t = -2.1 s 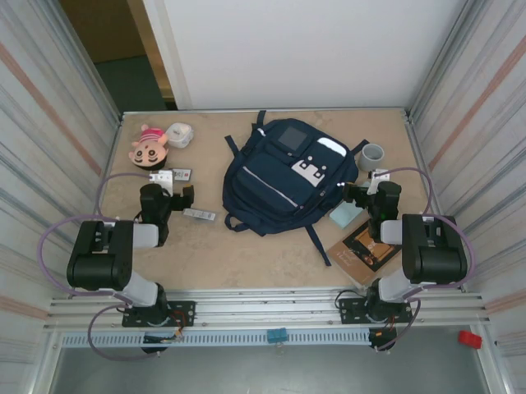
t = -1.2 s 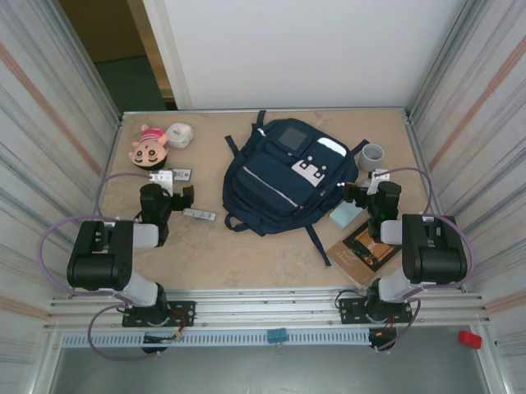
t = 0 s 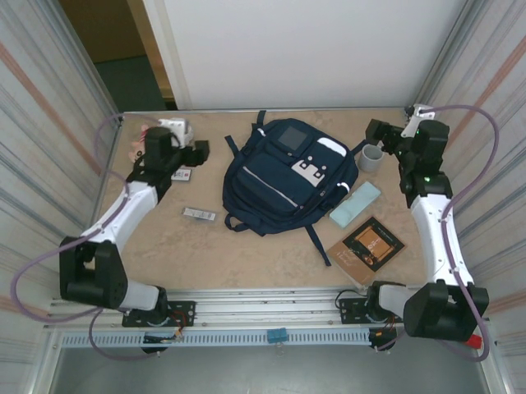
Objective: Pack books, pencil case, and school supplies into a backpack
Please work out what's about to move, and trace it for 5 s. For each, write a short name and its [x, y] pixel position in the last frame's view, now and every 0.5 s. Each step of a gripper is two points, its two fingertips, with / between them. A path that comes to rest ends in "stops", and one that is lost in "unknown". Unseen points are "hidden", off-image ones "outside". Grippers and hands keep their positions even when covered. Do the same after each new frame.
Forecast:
navy blue backpack: [288, 177] [286, 178] [274, 184] [261, 190] [261, 190] [261, 190] [260, 188] [256, 186] [250, 189] stops
robot's left gripper: [181, 141]/[206, 143] [222, 171]/[240, 174] [220, 187]/[223, 187] [201, 207]/[224, 209] [229, 195]/[243, 217] [267, 198]/[267, 224] [274, 201]/[272, 222] [270, 200]/[270, 201] [250, 183]/[250, 185] [248, 183]/[248, 185] [247, 177]/[247, 178]
robot's right gripper: [376, 122]/[406, 130] [320, 185]/[340, 197] [299, 193]/[317, 204] [287, 180]/[305, 190] [308, 178]/[328, 185] [314, 193]/[335, 200] [314, 195]/[335, 201] [313, 200]/[331, 203] [308, 206]/[322, 203] [295, 204]/[305, 198] [296, 201]/[297, 200]

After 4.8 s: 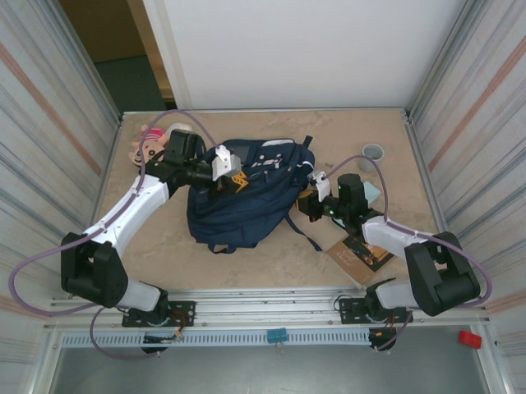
navy blue backpack: [248, 191] [249, 186] [250, 180] [253, 177] [254, 178] [254, 180] [253, 181] [253, 182] [253, 182] [255, 182] [259, 182]
robot's left gripper: [247, 182]/[247, 183] [250, 172]/[250, 173] [263, 166]/[263, 167] [272, 164]/[273, 165] [270, 170]/[270, 171] [267, 170]/[270, 176] [243, 186]/[255, 193] [254, 215]/[268, 217] [259, 207]/[271, 207] [264, 205]/[264, 205] [265, 208]/[266, 208]
robot's right gripper: [295, 198]/[296, 198] [293, 201]/[294, 201] [280, 210]/[280, 209] [268, 212]/[275, 209] [280, 188]/[293, 198] [283, 186]/[284, 187] [279, 187]/[279, 188] [272, 185]/[272, 186] [269, 187]/[270, 187] [273, 187]/[274, 188] [280, 185]/[280, 185]

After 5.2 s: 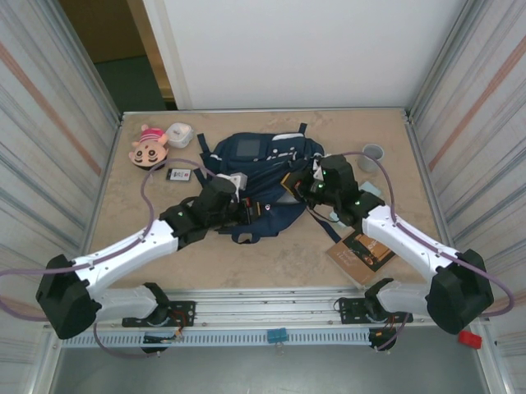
navy blue backpack: [261, 182] [262, 182] [261, 182] [261, 182] [263, 182] [265, 181] [272, 179] [277, 180] [273, 185] [271, 195] [269, 189]
robot's left gripper: [257, 209]/[258, 209] [249, 211]/[261, 212] [256, 209]/[270, 210] [266, 208]/[267, 208] [267, 213]/[268, 213] [255, 212]/[256, 213] [259, 211]/[259, 211] [244, 208]/[245, 208] [240, 207]/[241, 207] [215, 191]/[216, 191] [199, 172]/[214, 170]
robot's right gripper: [283, 180]/[284, 181] [282, 179]/[282, 179] [277, 179]/[277, 180] [279, 183]/[280, 183] [290, 181]/[290, 182] [281, 171]/[289, 184] [280, 187]/[280, 187] [288, 168]/[295, 179] [282, 180]/[282, 182] [287, 153]/[288, 154] [274, 158]/[275, 159]

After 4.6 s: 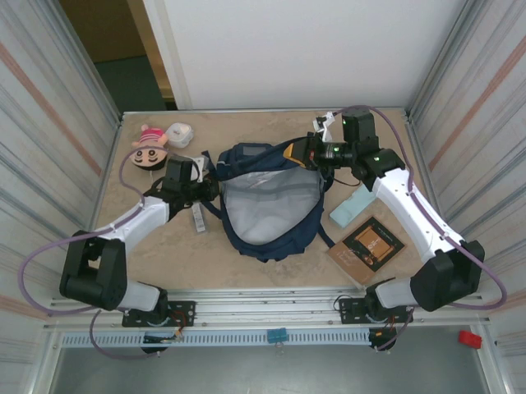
navy blue backpack: [270, 197] [269, 187] [267, 176] [265, 170] stops
brown and black book: [366, 251] [366, 251] [366, 251] [366, 251] [366, 251] [366, 251] [349, 239] stops
light blue pencil case: [355, 204] [355, 204] [355, 204] [355, 204] [355, 204] [355, 204] [342, 196] stops
robot's left gripper: [214, 186]/[218, 186] [196, 170]/[210, 169] [200, 184]/[214, 181] [235, 192]/[249, 192] [276, 189]/[289, 192] [259, 193]/[273, 196] [283, 202]/[296, 205] [313, 213]/[324, 216] [319, 223]/[330, 226] [323, 226]/[333, 228] [331, 224]/[341, 225]
robot's right gripper: [286, 153]/[287, 154] [272, 158]/[273, 159] [260, 181]/[271, 191] [304, 194]/[319, 207] [367, 207]/[378, 228] [377, 233]/[385, 257] [348, 218]/[359, 237] [350, 238]/[363, 256] [352, 249]/[356, 256] stops

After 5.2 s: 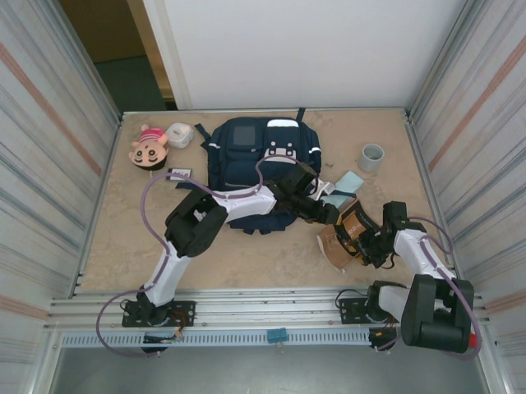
brown and black book: [349, 235] [344, 231] [335, 199] [328, 172] [326, 159] [324, 153] [313, 172] [290, 207] [281, 218] [278, 199] [287, 182]
robot's left gripper: [333, 224]/[342, 225] [325, 237]/[333, 238] [323, 223]/[326, 224] [306, 185]/[308, 187] [305, 177]/[306, 180] [301, 171]/[303, 174] [273, 175]/[283, 197] [256, 188]/[262, 221] [265, 197]/[267, 226] [254, 199]/[255, 203] [262, 181]/[262, 186]
robot's right gripper: [351, 249]/[355, 256] [346, 246]/[350, 252] [351, 216]/[362, 231] [343, 181]/[357, 186] [316, 178]/[324, 177] [318, 176]/[321, 173] [321, 188]/[323, 186] [310, 225]/[312, 220] [303, 228]/[304, 223] [311, 206]/[324, 184] [309, 201]/[316, 182]

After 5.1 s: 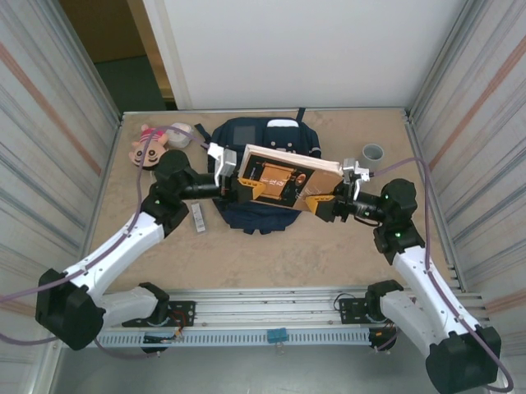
navy blue backpack: [263, 173] [263, 173] [263, 173] [263, 172] [262, 171] [259, 188] [253, 193] stops
brown and black book: [289, 179] [309, 159] [327, 177] [330, 181] [332, 185] [353, 189] [330, 200] [295, 211] [268, 191] [259, 183] [256, 181]
robot's left gripper: [265, 182]/[265, 187] [255, 172]/[263, 192] [256, 181]/[263, 204] [270, 179]/[275, 202] [272, 190]/[274, 199] [276, 179]/[277, 180] [269, 161]/[269, 161] [269, 157]/[270, 158] [268, 154]/[269, 154] stops
robot's right gripper: [308, 197]/[312, 182] [328, 170]/[329, 168] [339, 182]/[341, 183] [343, 187]/[346, 188] [343, 188]/[346, 189] [370, 190]/[372, 193] [346, 199]/[347, 202] [306, 216]/[307, 219] [275, 194]/[276, 196] [262, 180]/[265, 184] [269, 185]/[278, 202]

